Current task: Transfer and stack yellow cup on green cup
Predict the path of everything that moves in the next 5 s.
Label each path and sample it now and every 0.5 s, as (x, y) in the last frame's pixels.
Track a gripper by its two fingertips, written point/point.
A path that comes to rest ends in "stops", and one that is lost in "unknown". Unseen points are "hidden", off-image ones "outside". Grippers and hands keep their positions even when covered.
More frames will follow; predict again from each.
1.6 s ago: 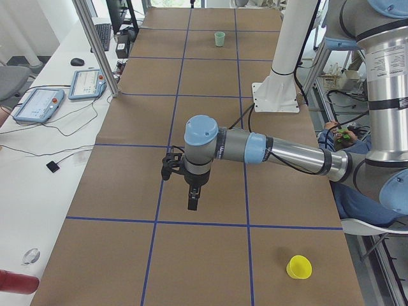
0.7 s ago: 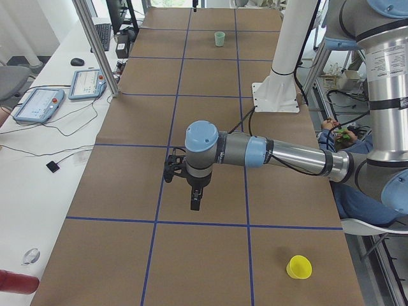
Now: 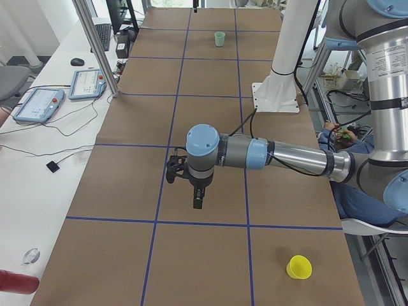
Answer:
robot's left gripper: (198, 205)/(202, 182) (200, 203)/(203, 180) (206, 204)/(207, 181) (212, 208)/(206, 187) (211, 203)/(199, 185) (213, 194)/(198, 182) (229, 206)/(210, 201) (251, 221)/(230, 223) (276, 242)/(254, 249) (294, 235)/(275, 246) (297, 246)/(278, 257)

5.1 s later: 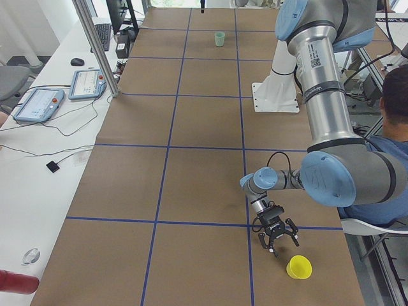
yellow cup: (299, 267) (299, 267) (300, 267) (301, 269) (304, 271) (308, 285) (314, 302) hidden hidden hidden hidden
robot's left gripper: (298, 248)/(278, 258) (301, 257)/(282, 268) (307, 261)/(288, 272) (310, 266)/(291, 276) (312, 271)/(294, 281) (318, 288)/(303, 296) outside outside outside outside outside

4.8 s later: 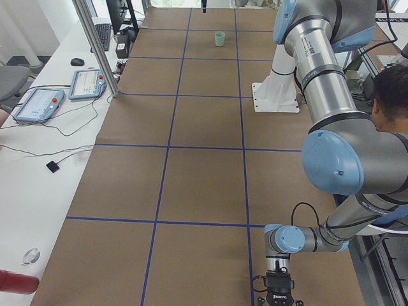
yellow cup: hidden hidden hidden (195, 219) (170, 175) (165, 132) (166, 93) (175, 87) (184, 80) (190, 77) (194, 74)
robot's left gripper: outside outside (236, 287)/(222, 275) (197, 236)/(186, 226) (171, 197)/(166, 187) (156, 140)/(157, 131) (163, 103)/(168, 96) (176, 86)/(184, 82) (180, 86)/(189, 83) (185, 80)/(194, 78) (191, 79)/(199, 76)
robot's right gripper: (205, 14)/(205, 10) (206, 15)/(206, 10) (206, 16)/(206, 11) (206, 17)/(206, 13) (205, 17)/(205, 13) (200, 17)/(199, 13) (193, 24)/(191, 18) (193, 35)/(189, 30) (196, 47)/(193, 44) (194, 57)/(194, 54) (193, 60)/(194, 57)

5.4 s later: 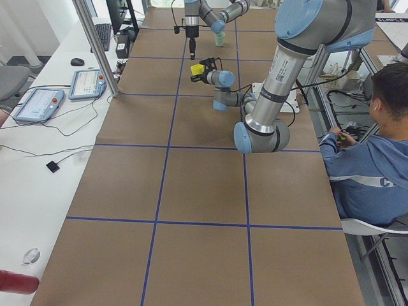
yellow cup: (198, 71) (198, 69) (198, 68) (199, 67) (201, 67) (201, 65) (198, 54) (196, 42) (204, 32) (213, 26) (217, 27)
robot's left gripper: (192, 77)/(201, 75) (192, 74)/(200, 71) (192, 73)/(200, 70) (193, 72)/(202, 70) (196, 72)/(204, 69) (195, 67)/(207, 64) (194, 64)/(206, 60) (191, 65)/(203, 61) (186, 72)/(197, 67) stops
robot's right gripper: (193, 62)/(194, 59) (197, 66)/(198, 63) (199, 67)/(199, 65) (199, 67)/(200, 66) (200, 66)/(201, 66) (201, 64)/(201, 64) (201, 53)/(201, 53) (199, 35)/(199, 35) (211, 25)/(211, 25) (218, 23)/(218, 22) (220, 24)/(221, 23)

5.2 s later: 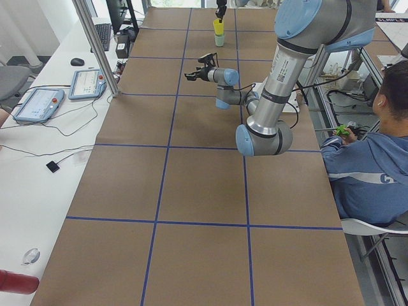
yellow cup: (219, 27) (219, 28) (219, 29) (219, 30) (219, 34) stops
robot's left gripper: (186, 75)/(197, 69) (186, 75)/(197, 69) (186, 75)/(197, 69) (186, 75)/(197, 69) (182, 79)/(193, 73) (149, 109)/(158, 102) (129, 159)/(138, 149) (127, 190)/(136, 172) (126, 206)/(133, 182) (152, 222)/(158, 198) (167, 223)/(171, 199)
robot's right gripper: (221, 24)/(221, 24) (222, 26)/(222, 25) (222, 26)/(222, 26) (221, 27)/(221, 27) (214, 27)/(219, 23) (202, 22)/(207, 18) (194, 20)/(198, 15) (191, 15)/(193, 9) (193, 7)/(195, 1) (195, 2)/outside (197, 3)/outside

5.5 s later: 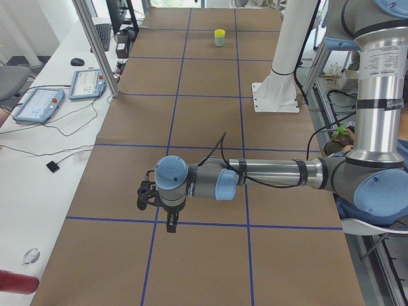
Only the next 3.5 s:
robot's left gripper: (173, 227)/(177, 202) (173, 223)/(176, 199) (174, 220)/(178, 196) (174, 217)/(178, 194) (172, 210)/(177, 187) (173, 201)/(179, 178) (172, 198)/(179, 176) (173, 191)/(180, 169)

